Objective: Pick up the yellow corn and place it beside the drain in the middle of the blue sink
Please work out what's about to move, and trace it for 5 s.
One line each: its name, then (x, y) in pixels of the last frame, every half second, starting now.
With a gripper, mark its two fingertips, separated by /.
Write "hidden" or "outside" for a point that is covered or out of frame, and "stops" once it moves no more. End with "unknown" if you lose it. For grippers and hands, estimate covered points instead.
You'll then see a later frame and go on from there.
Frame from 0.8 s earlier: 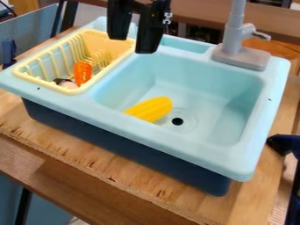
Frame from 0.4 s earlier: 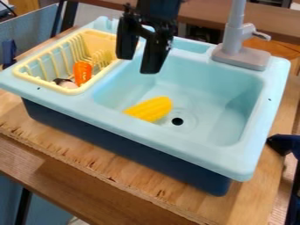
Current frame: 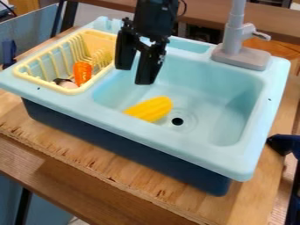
yellow toy corn: (145, 111) (145, 111) (145, 110) (145, 106) (145, 101) (159, 91) (172, 99) (162, 106) (160, 99) (168, 106) (170, 109)
black robot gripper: (123, 69)/(144, 84) (130, 82)/(151, 96) (136, 90)/(155, 103) (138, 90)/(155, 102) (141, 90)/(155, 101) (157, 83)/(168, 95) (173, 92)/(175, 105) (164, 99)/(162, 111) (163, 91)/(159, 103) (172, 98)/(169, 111) (180, 76)/(175, 91)

